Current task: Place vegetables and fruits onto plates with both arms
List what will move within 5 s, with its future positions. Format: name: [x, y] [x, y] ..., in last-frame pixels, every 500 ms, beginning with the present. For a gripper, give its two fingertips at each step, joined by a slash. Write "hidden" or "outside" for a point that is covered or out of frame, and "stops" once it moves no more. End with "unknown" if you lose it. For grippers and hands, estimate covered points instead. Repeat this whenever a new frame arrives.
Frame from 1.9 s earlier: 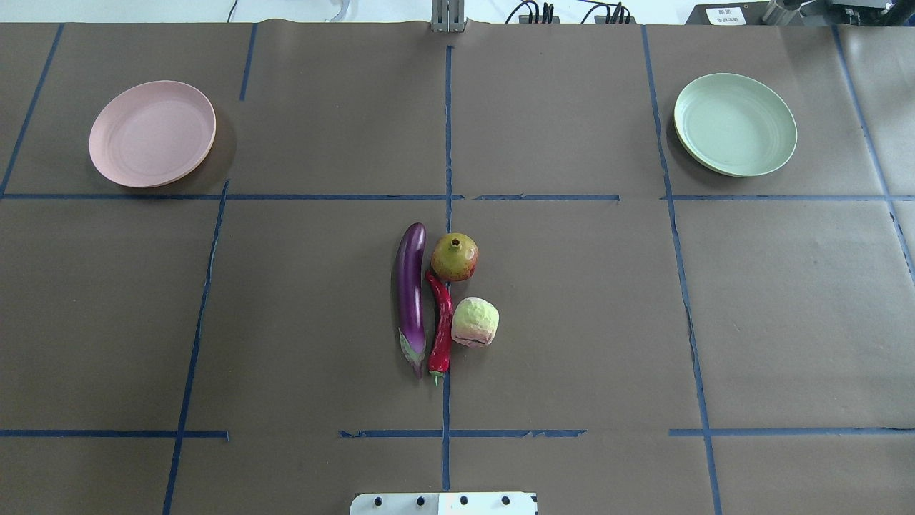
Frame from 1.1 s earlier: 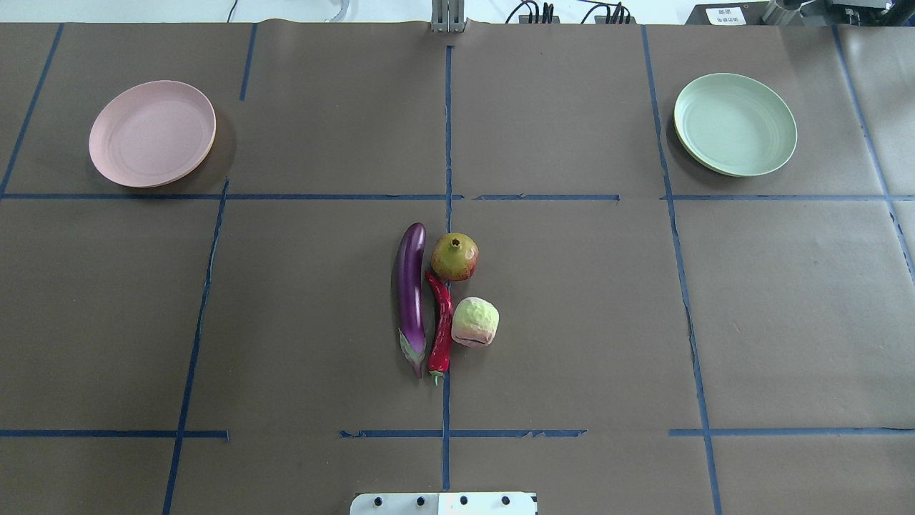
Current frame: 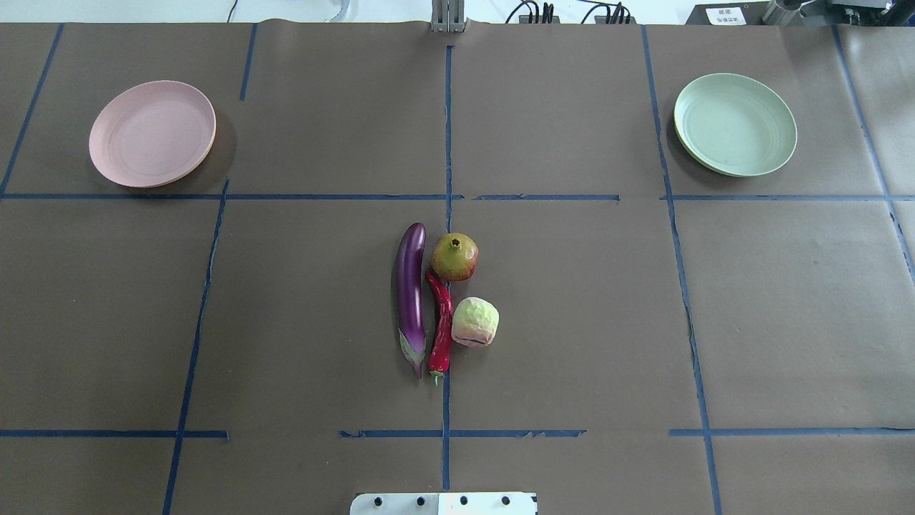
pale green-pink peach: [475, 322] [475, 322] [475, 322] [475, 322] [475, 322] [475, 322] [475, 322] [478, 323] [580, 257] [718, 171] [795, 121]
robot's left gripper: outside outside outside outside outside outside outside outside outside outside [34, 205]/[84, 218]
robot's right gripper: outside [889, 236]/outside [669, 207]/[724, 220] [479, 251]/[535, 259] [455, 287]/[511, 292] [455, 309]/[511, 313] [450, 315]/[504, 319] [459, 316]/[502, 319] [547, 256]/[590, 260] [689, 169]/[731, 167] [770, 122]/[813, 116]

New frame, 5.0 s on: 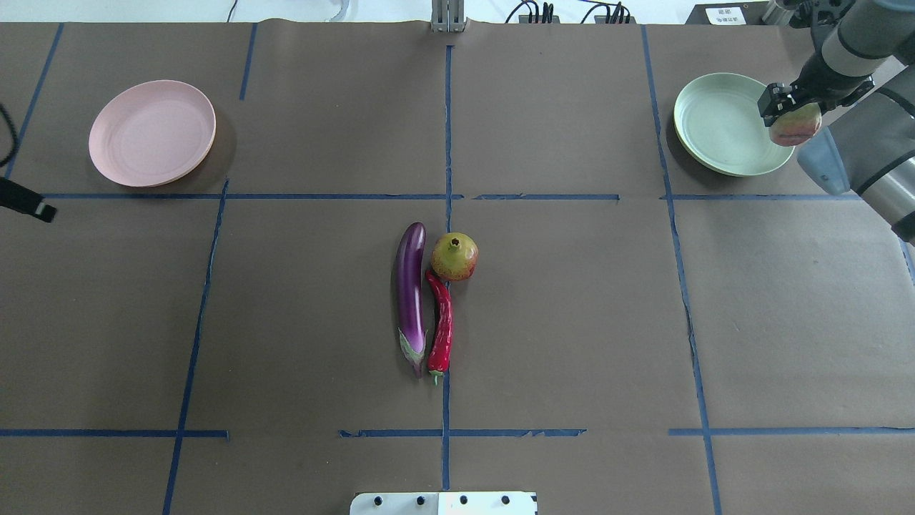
purple eggplant: [412, 296] [412, 296] [413, 296] [413, 295] [409, 274] [336, 216] [219, 140] [147, 96] [146, 103] stops
red chili pepper: [442, 328] [442, 328] [442, 328] [446, 328] [484, 347] [505, 359] stops
pale green-pink peach: [795, 122] [792, 120] [762, 114] [746, 110] stops
robot's left gripper: [15, 203]/[65, 217] [244, 248]/[296, 254] [365, 313]/[419, 316] [390, 321]/[437, 323] [397, 306]/[415, 306] [331, 214]/[349, 212] [200, 137]/[216, 135] [121, 116]/[139, 116] [112, 115]/[163, 115] stops
robot's right gripper: [769, 123]/[811, 117] [767, 121]/[808, 115] [755, 121]/[806, 113] [754, 119]/[805, 111] [754, 119]/[805, 111] [736, 121]/[785, 112] [687, 135]/[732, 139] [618, 190]/[663, 207] [541, 291]/[593, 305] [500, 315]/[554, 328] [456, 289]/[510, 303]

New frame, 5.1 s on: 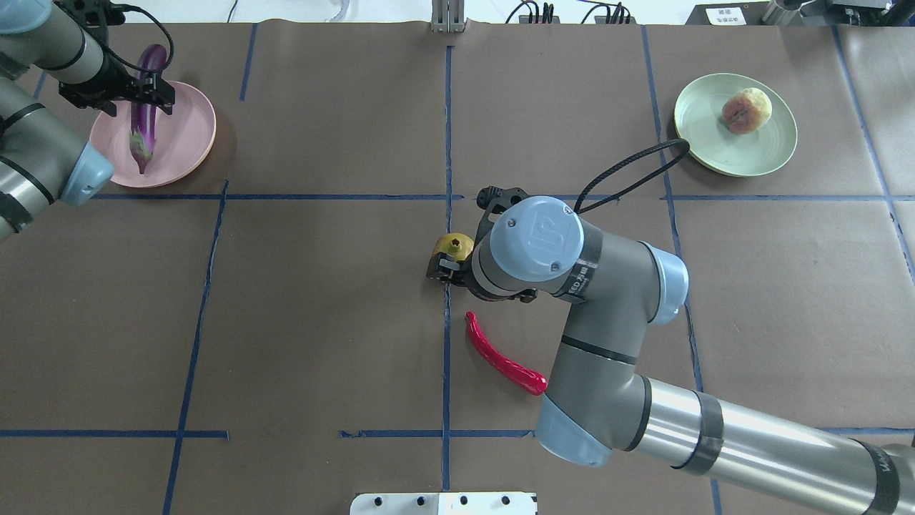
red chili pepper: [505, 359] [505, 359] [505, 359] [505, 359] [505, 359] [505, 359] [505, 359] [504, 360] [501, 364] [499, 330] [364, 201]
green-red pomegranate: [455, 257] [455, 257] [461, 254] [546, 199] [631, 144] [706, 107] [729, 111] [720, 117] [703, 117] stops
robot's left gripper: [116, 114]/[168, 112] [116, 114]/[167, 113] [119, 112]/[171, 109] [200, 147]/[249, 138] [335, 241]/[381, 218] [408, 307]/[451, 272] [430, 356]/[469, 316] [463, 382]/[499, 340] [478, 390]/[508, 356] [496, 350]/[505, 340] [348, 201]/[359, 194]
robot's right gripper: [448, 282]/[502, 295] [432, 253]/[483, 266] [435, 250]/[483, 262] [458, 205]/[499, 217] [585, 122]/[629, 125] [686, 105]/[729, 99] [712, 108]/[755, 102] [712, 97]/[764, 91] [719, 83]/[769, 81] [721, 82]/[771, 80] [733, 90]/[783, 88]

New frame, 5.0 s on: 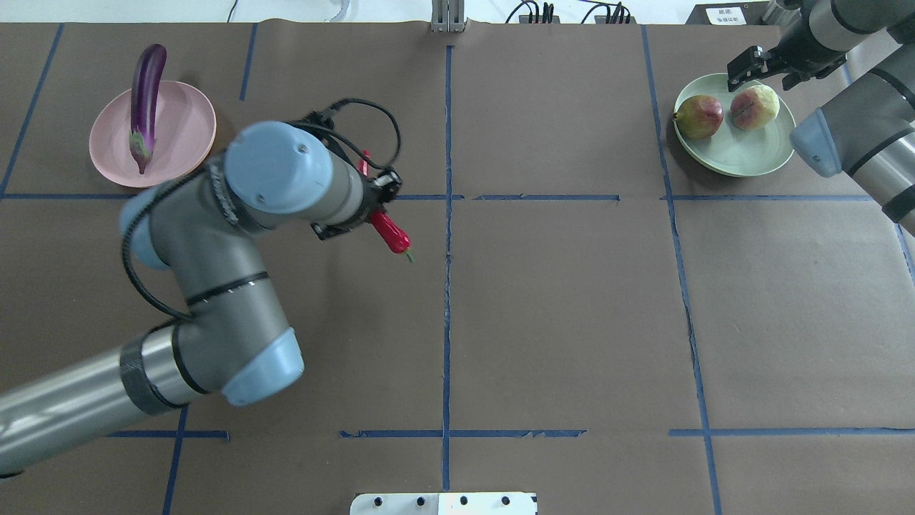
red chili pepper: [379, 209] [202, 113] [168, 107] [187, 114] stops
robot's left gripper: [365, 214]/[375, 207] [191, 108]/[203, 105] [135, 107]/[155, 106] [123, 95]/[172, 89] [15, 65]/[65, 66] outside outside outside outside outside outside
robot's right gripper: [731, 88]/[781, 87] [746, 101]/[797, 99] [748, 103]/[799, 101] [769, 104]/[821, 104] [886, 94]/outside outside outside outside outside outside outside

